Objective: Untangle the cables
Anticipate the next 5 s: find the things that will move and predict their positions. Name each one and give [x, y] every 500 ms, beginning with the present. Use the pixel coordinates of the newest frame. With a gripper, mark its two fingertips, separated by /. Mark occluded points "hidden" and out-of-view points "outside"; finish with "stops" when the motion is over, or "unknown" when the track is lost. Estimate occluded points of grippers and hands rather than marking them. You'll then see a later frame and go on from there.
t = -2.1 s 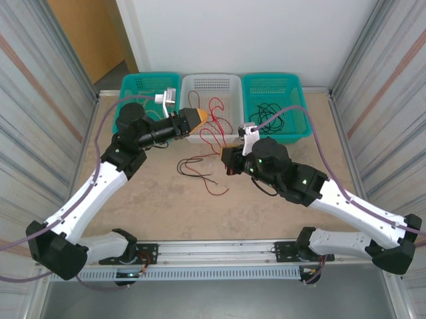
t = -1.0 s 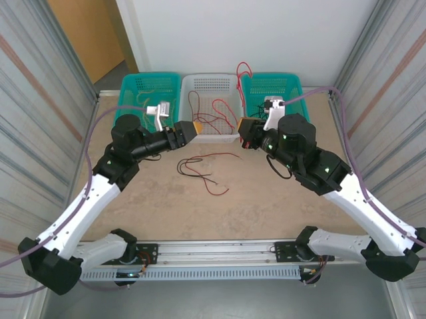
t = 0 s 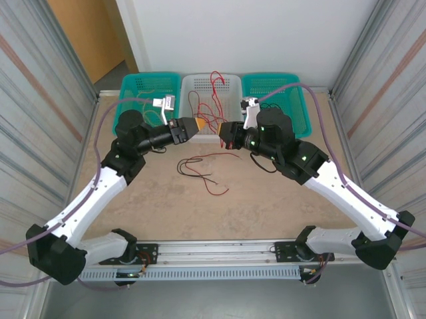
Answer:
red cable: [214, 106] [215, 95] [218, 81] [217, 66] [213, 85] [202, 114] stops
robot's left gripper: [203, 124]/[205, 123] [203, 124]/[205, 123] [195, 143]/[197, 142] [191, 158]/[193, 158] [187, 160]/[190, 159] [182, 161]/[186, 159] [188, 172]/[193, 169] [198, 170]/[205, 167] [203, 173]/[211, 172] [193, 157]/[202, 158] [193, 169]/[196, 170]
robot's right gripper: [219, 126]/[220, 126] [220, 123]/[220, 123] [223, 100]/[223, 100] [221, 83]/[222, 83] [216, 95]/[223, 97] [218, 108]/[227, 110] [227, 151]/[237, 152] [232, 169]/[242, 170] [237, 164]/[247, 167] [239, 165]/[249, 168] [241, 163]/[250, 166]

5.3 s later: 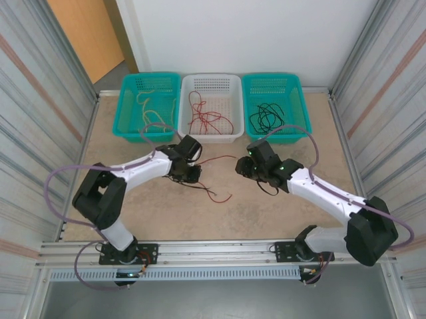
red cable: [210, 177] [210, 177] [210, 177] [207, 176] [209, 175] [219, 171] [226, 168] [226, 158] [225, 152] [226, 147] [227, 142]
robot's left gripper: [193, 179]/[195, 179] [191, 179]/[200, 180] [194, 183]/[203, 181] [198, 182]/[198, 181] [205, 176]/[206, 176] [215, 164]/[215, 164] [221, 164]/[221, 164] [219, 152]/[219, 152] [214, 145]/[214, 145] [216, 135]/[216, 135] [213, 129]/[213, 130]
robot's right gripper: [239, 166]/[248, 169] [231, 170]/[239, 172] [231, 170]/[239, 172] [233, 168]/[241, 170] [236, 165]/[244, 168] [229, 143]/[239, 147] [220, 148]/[232, 152] [228, 146]/[240, 150] [234, 147]/[246, 151] [232, 146]/[244, 150] [231, 154]/[242, 157]

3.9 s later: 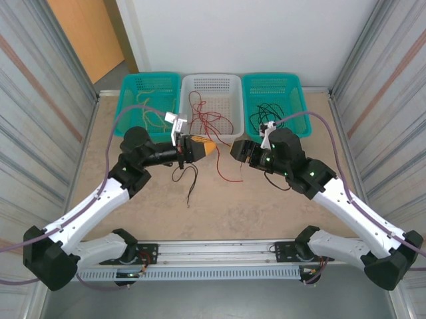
red cable: [225, 153] [226, 148] [226, 143] [228, 136] [216, 108] [206, 116] [206, 118] stops
black cable: [188, 178] [188, 178] [188, 178] [188, 178] [188, 178] [188, 178] [188, 178] [188, 178] [189, 177] [194, 169] [208, 152]
robot's left gripper: [214, 146]/[214, 146] [216, 138]/[216, 138] [214, 132]/[214, 132] [213, 119]/[213, 119] [211, 85]/[211, 86] [200, 92]/[208, 89] [179, 110]/[194, 107] [169, 168]/[186, 167] [173, 182]/[182, 181] [178, 173]/[178, 173] [196, 145]/[197, 145]
robot's right gripper: [232, 147]/[244, 152] [233, 145]/[245, 149] [229, 152]/[241, 155] [240, 161]/[250, 165] [249, 165]/[259, 170] [245, 170]/[256, 174] [240, 167]/[252, 171] [234, 165]/[247, 168] [229, 165]/[242, 167] [229, 165]/[242, 167] [231, 159]/[247, 161]

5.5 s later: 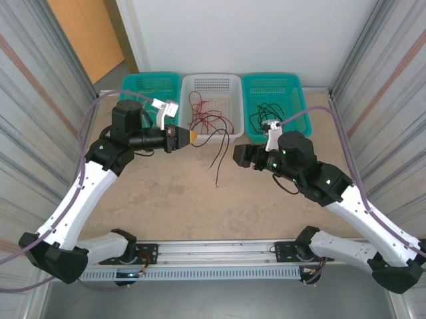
black cable: [217, 140] [218, 142] [216, 148] [229, 138] [243, 128] [255, 123] [266, 120] [275, 118] stops
robot's left gripper: [196, 136]/[196, 136] [198, 138]/[198, 138] [194, 142]/[194, 142] [189, 144]/[191, 145] [189, 144]/[195, 146] [191, 150]/[196, 150] [188, 153]/[193, 153] [179, 151]/[190, 152] [144, 146]/[168, 146] [134, 145]/[158, 146] [128, 151]/[152, 153]
robot's right gripper: [234, 148]/[251, 146] [225, 135]/[237, 133] [224, 130]/[225, 129] [232, 129]/[233, 128] [248, 120]/[249, 120] [293, 79]/[293, 79] [298, 69]/[300, 70] [289, 73]/[306, 81] [288, 123]/[311, 131] [308, 160]/[331, 174] [294, 156]/[317, 163]

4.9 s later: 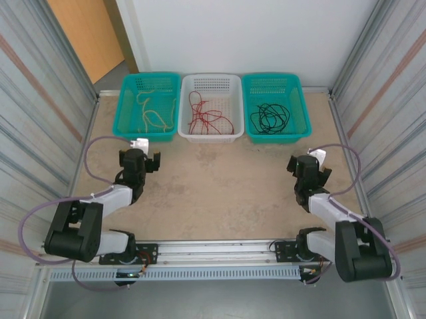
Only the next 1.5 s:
robot's right gripper: [299, 158]/[322, 167] [284, 153]/[306, 155] [286, 147]/[308, 149] [286, 147]/[308, 149]

